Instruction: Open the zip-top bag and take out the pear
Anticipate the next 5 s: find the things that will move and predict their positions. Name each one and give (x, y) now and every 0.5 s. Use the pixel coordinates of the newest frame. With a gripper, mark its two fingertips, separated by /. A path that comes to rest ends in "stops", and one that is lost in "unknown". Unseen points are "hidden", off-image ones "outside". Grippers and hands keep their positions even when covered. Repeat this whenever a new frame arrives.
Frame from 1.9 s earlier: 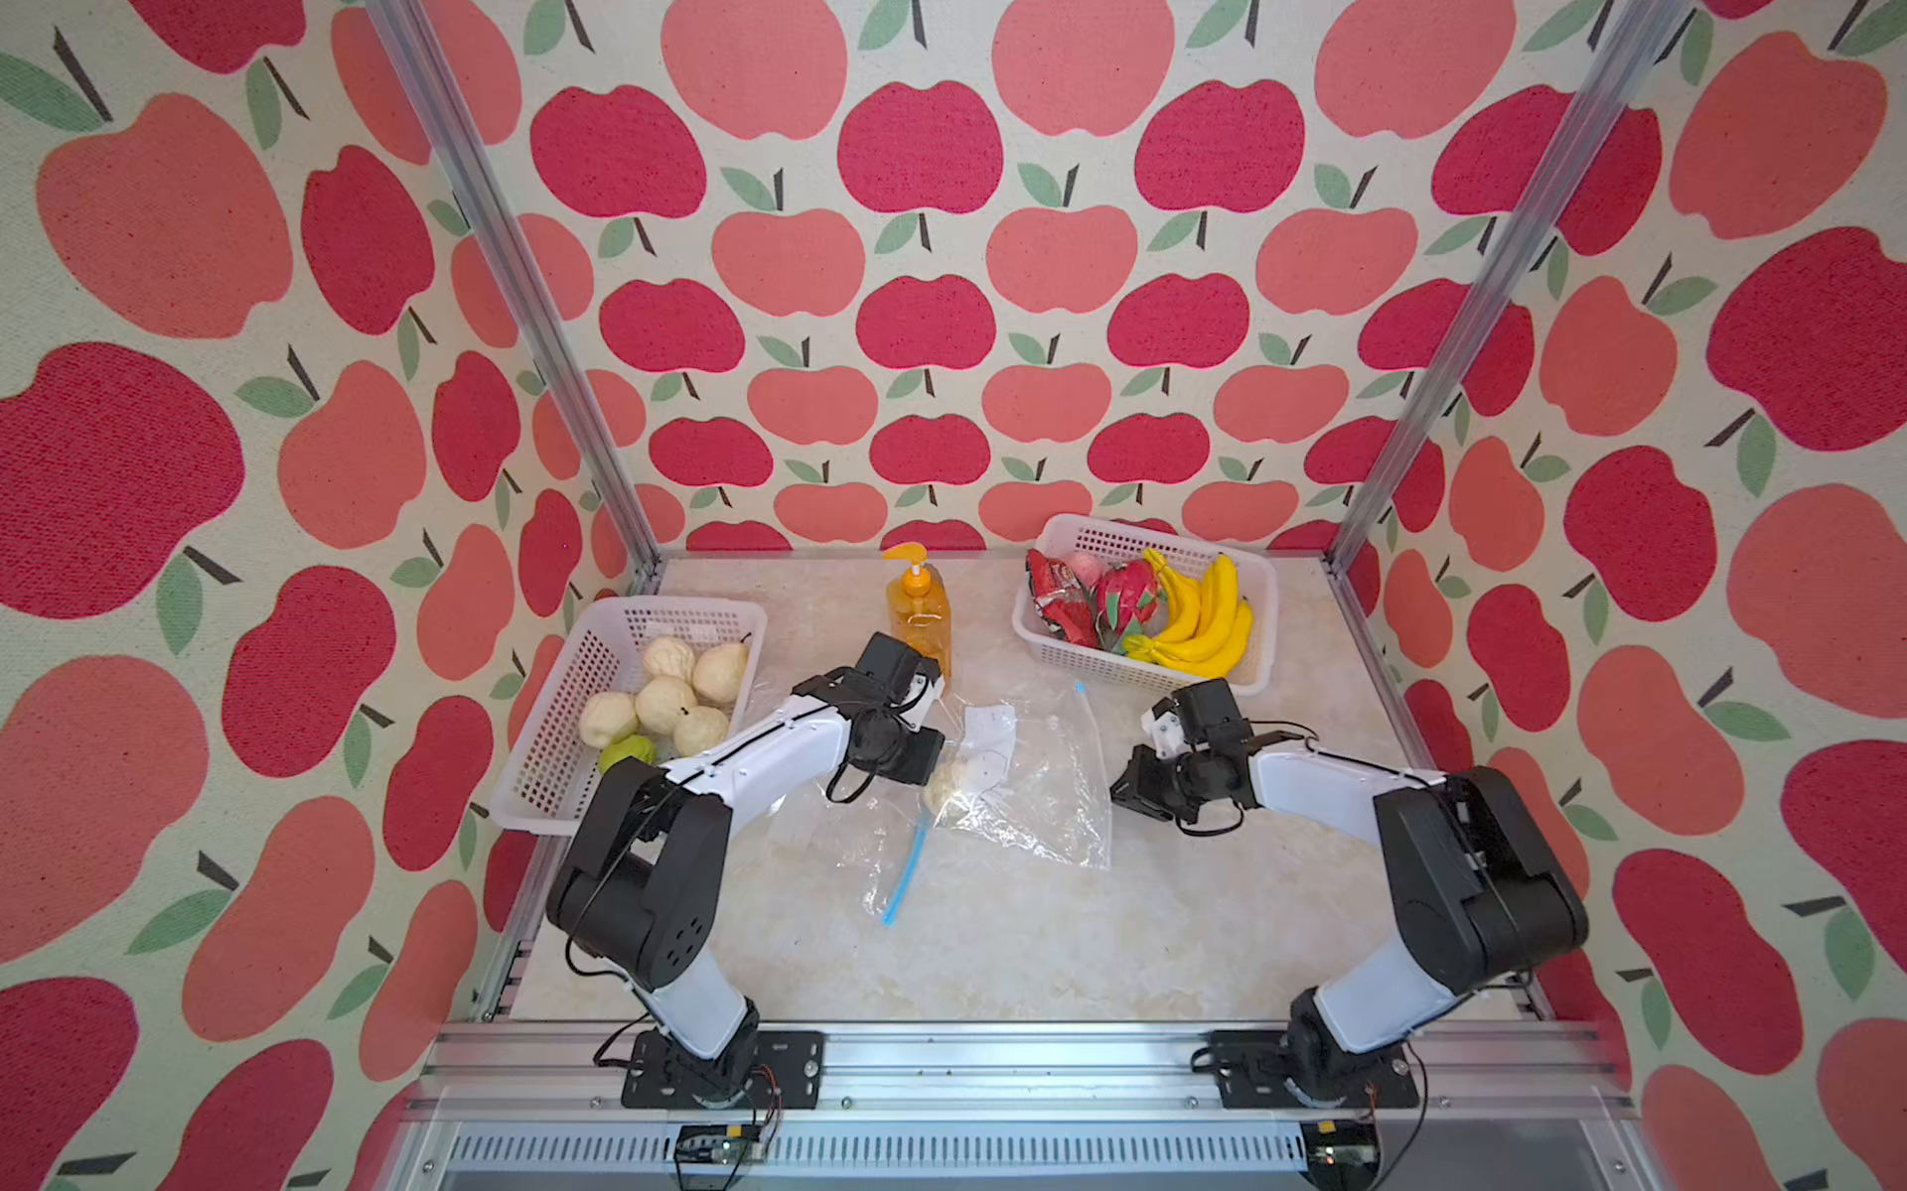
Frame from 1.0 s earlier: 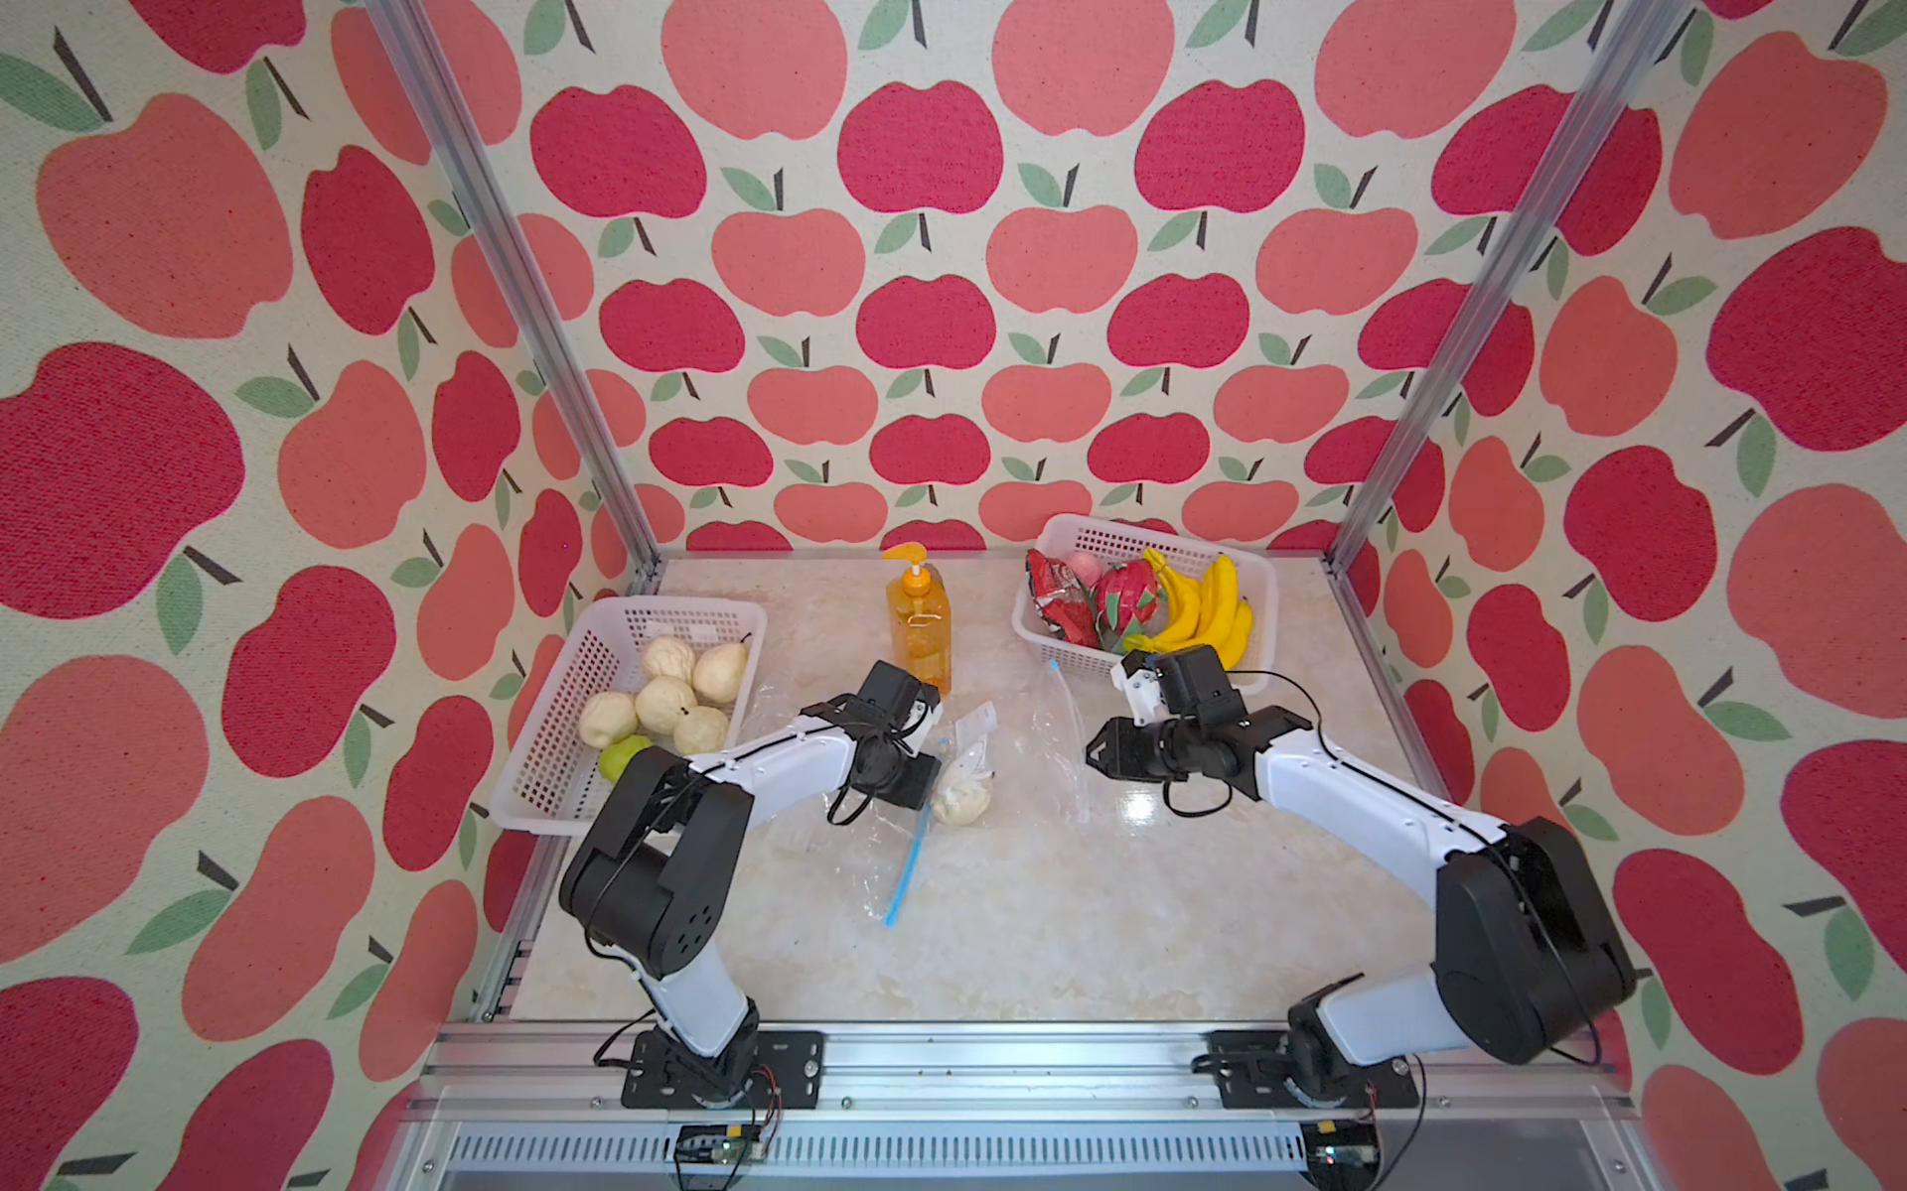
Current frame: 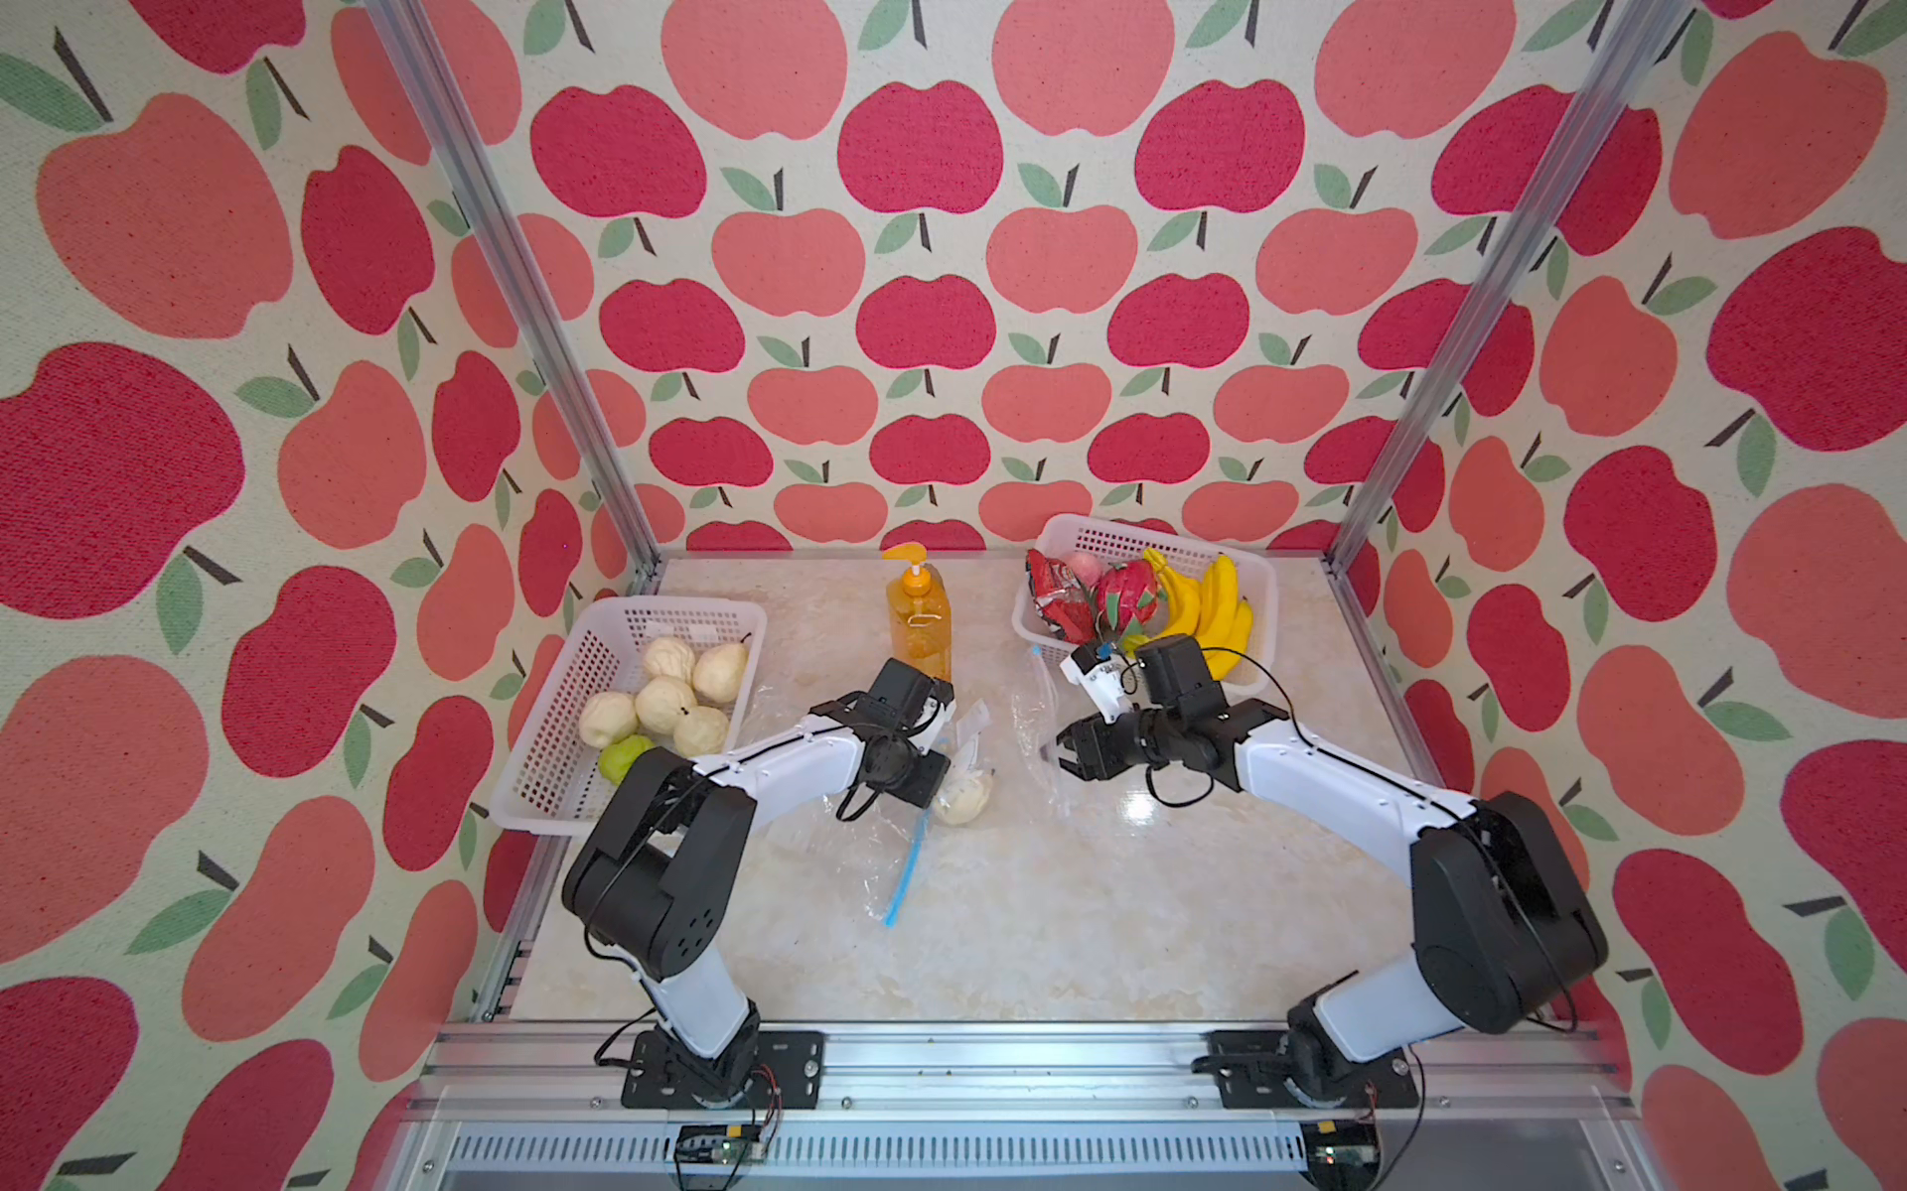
pale yellow pear: (962, 795) (962, 795) (962, 795) (962, 795) (962, 795) (962, 795) (974, 801) (983, 805) (992, 810) (992, 810) (1010, 815)
robot's left gripper: (927, 781)/(928, 782) (931, 772)/(933, 773) (937, 745)/(946, 749) (951, 765)/(958, 767) (930, 790)/(932, 790) (934, 784)/(936, 784) (933, 799)/(935, 799) (935, 794)/(937, 794) (960, 758)/(966, 759) (956, 793)/(958, 793) (978, 810)/(980, 810)
robot's right gripper: (1044, 749)/(1066, 740) (1056, 791)/(1078, 783) (1125, 764)/(1156, 767) (1124, 755)/(1153, 769) (1099, 749)/(1125, 767) (1078, 753)/(1091, 762) (1072, 752)/(1072, 752) (1075, 766)/(1076, 766) (1073, 777)/(1073, 777) stops

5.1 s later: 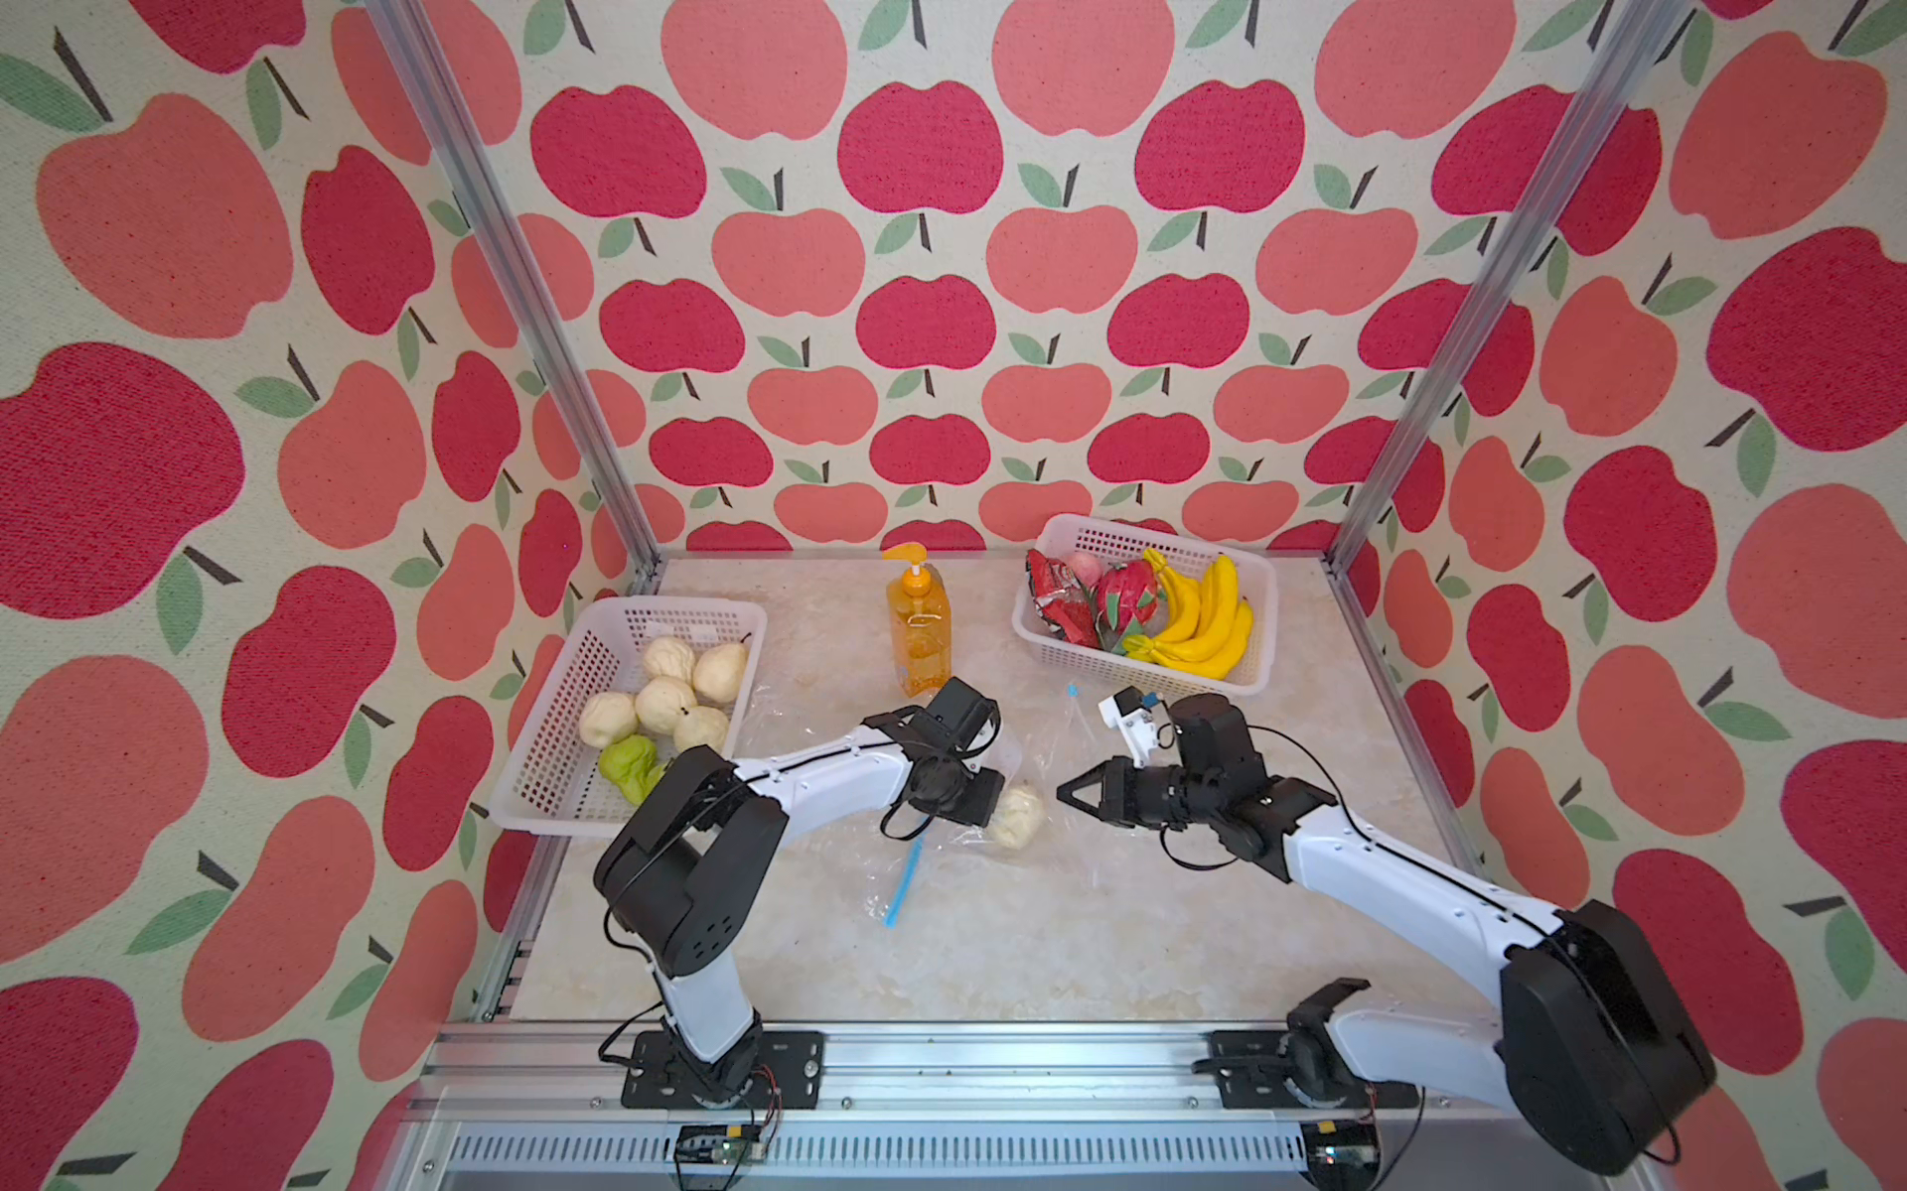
pale yellow pear: (1013, 816) (1022, 819) (1023, 819) (1025, 819) (1037, 824) (1049, 830) (1057, 828) stops
robot's left gripper: (985, 809)/(986, 809) (996, 813)/(997, 814) (1003, 778)/(1004, 778) (1003, 791)/(1005, 792) (1019, 804)/(1020, 804) stops
robot's right gripper: (1059, 789)/(1060, 789) (1058, 783)/(1058, 783) (1060, 783)/(1061, 783) (1061, 785)/(1061, 785) (1061, 789)/(1062, 789) (1064, 794)/(1078, 798) (1148, 781)/(1156, 785) (1130, 794)/(1133, 797) (1070, 796)/(1104, 809) (1051, 823)/(1096, 832) (1036, 816)/(1082, 826)

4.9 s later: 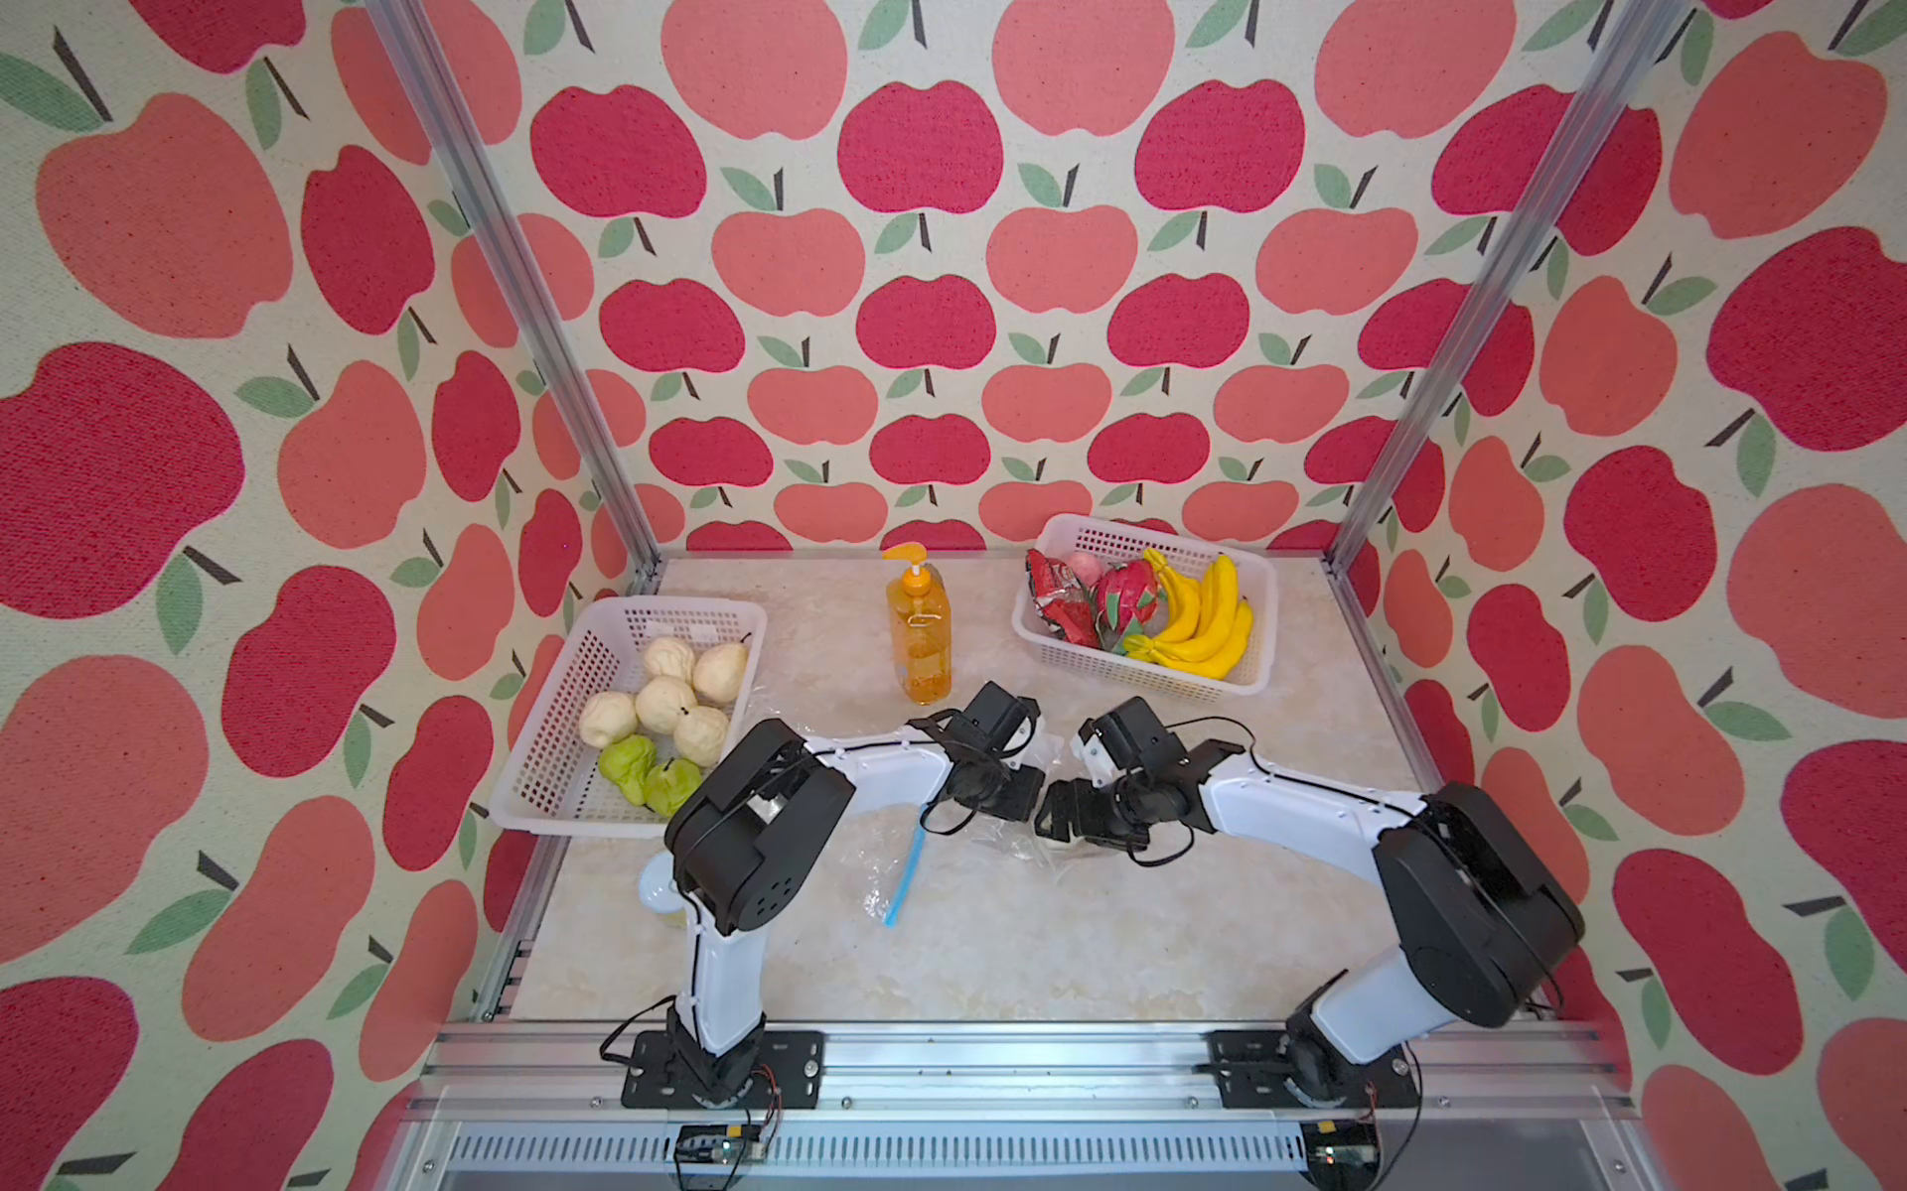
pale yellow pear: (1061, 816) (1071, 809) (1082, 803) (1101, 790) (1127, 769) (1144, 753) (1100, 745) (1078, 743) (1076, 738) (989, 694) (709, 655)
robot's left gripper: (1031, 805)/(1032, 806) (1025, 799)/(1026, 800) (1024, 798)/(1025, 799) (1022, 798)/(1023, 799) (1009, 801)/(1011, 801) (996, 716)/(1039, 724) (1030, 705)/(1064, 706) (1054, 722)/(1087, 722) (1060, 740)/(1097, 741) (972, 692)/(1005, 685) (691, 666)/(732, 645)
robot's right gripper: (1035, 822)/(1084, 832) (1059, 799)/(1099, 808) (1057, 796)/(1110, 813) (1064, 791)/(1110, 805) (1136, 766)/(1176, 784) (1120, 771)/(1153, 773) (1078, 777)/(1100, 745) (1063, 774)/(1082, 737) (1058, 772)/(1079, 732) (1066, 750)/(1107, 709) (1128, 738)/(1182, 734)

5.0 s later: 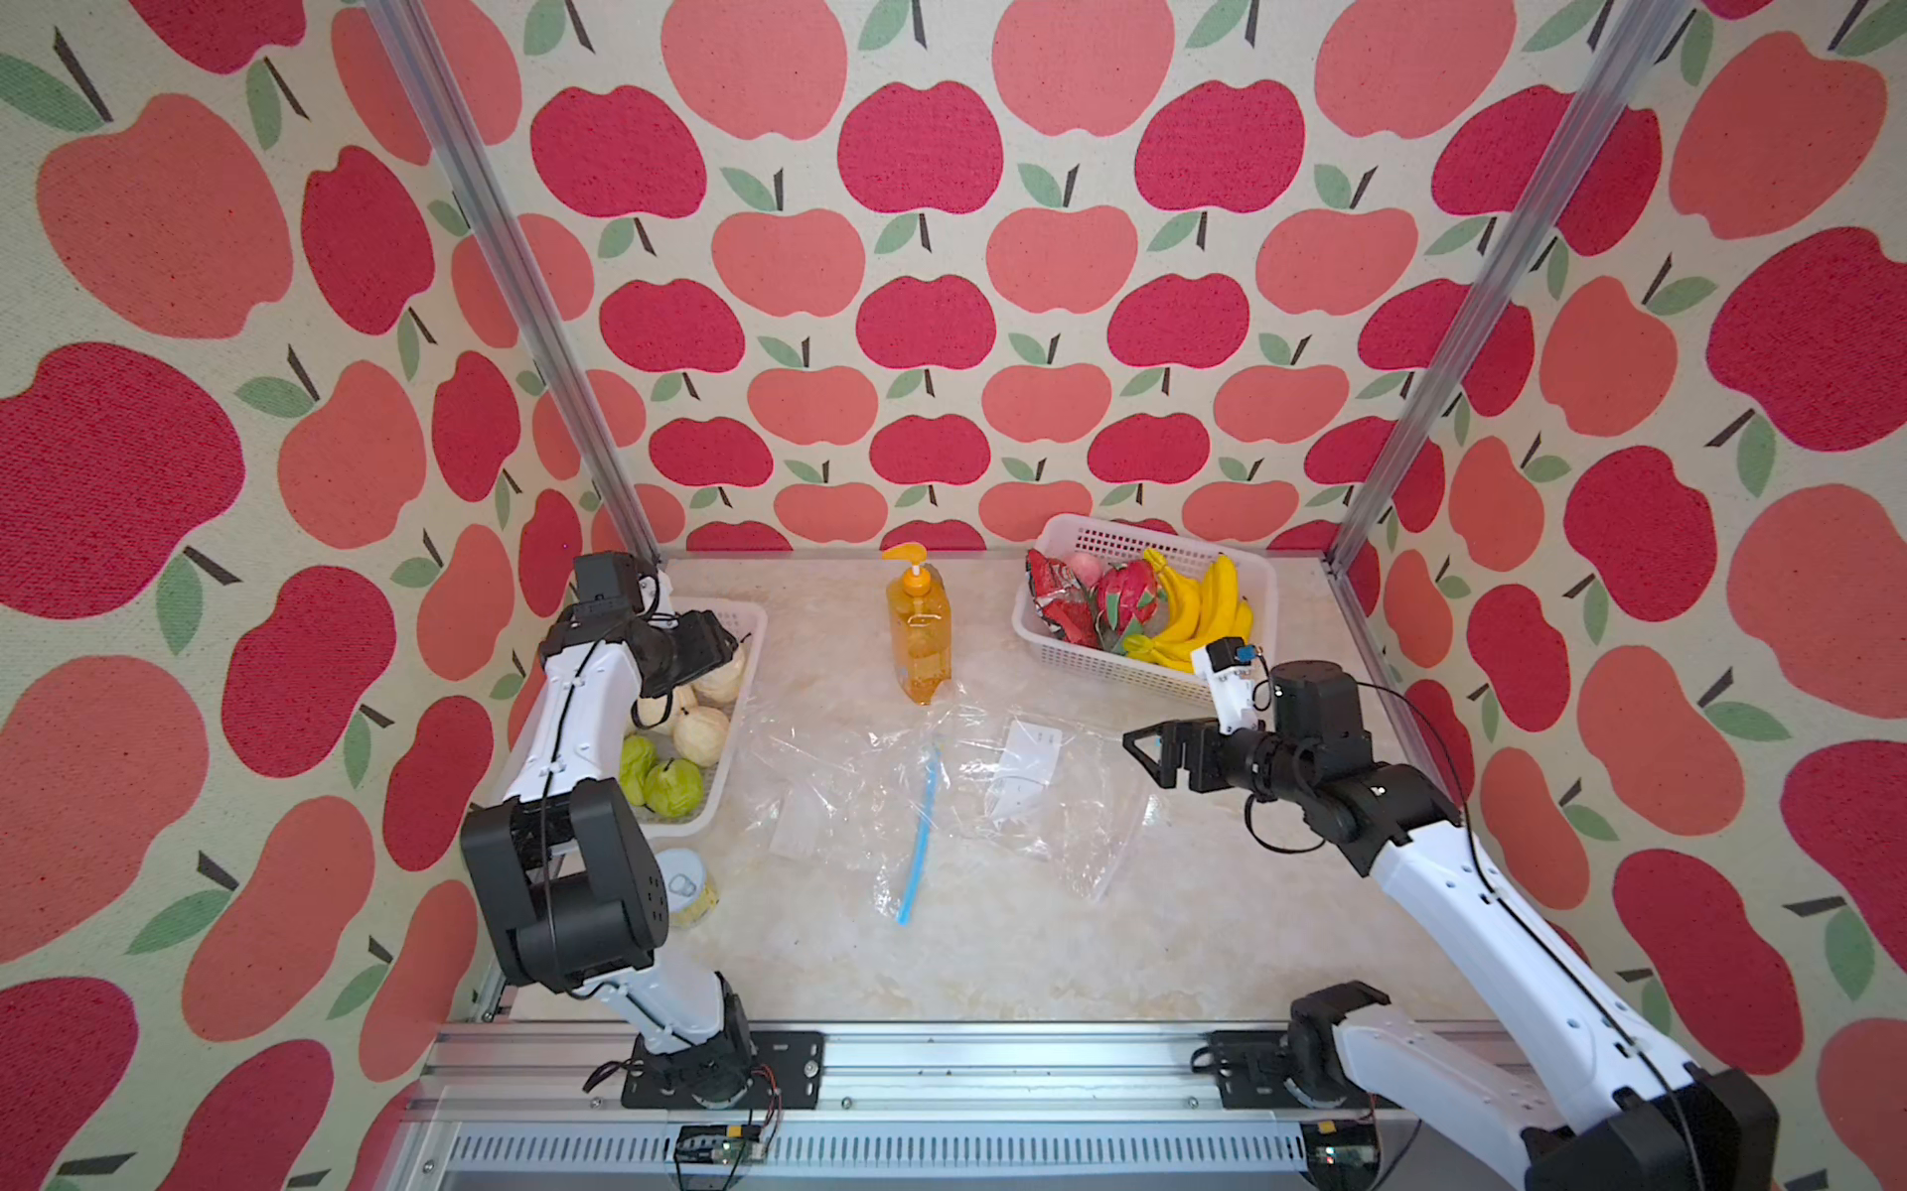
pale yellow pear: (709, 655) (694, 671) (679, 688) (667, 700) (669, 700) (674, 700) (676, 700) (676, 700) (676, 697) (674, 682) (673, 679)
robot's left gripper: (691, 666)/(732, 645) (624, 682)/(667, 658) (619, 698)/(679, 666) (653, 678)/(731, 660) (726, 729)/(801, 725) (738, 722)/(810, 724) (745, 717)/(816, 721) (735, 718)/(807, 721) (745, 712)/(815, 719) (751, 684)/(819, 693) (742, 682)/(812, 689)
robot's right gripper: (1128, 738)/(1182, 734) (1148, 749)/(1205, 765) (1179, 739)/(1238, 764) (1246, 736)/(1308, 762) (1266, 746)/(1338, 760) (1249, 743)/(1320, 752) (1235, 722)/(1304, 728) (1224, 723)/(1291, 726) stops

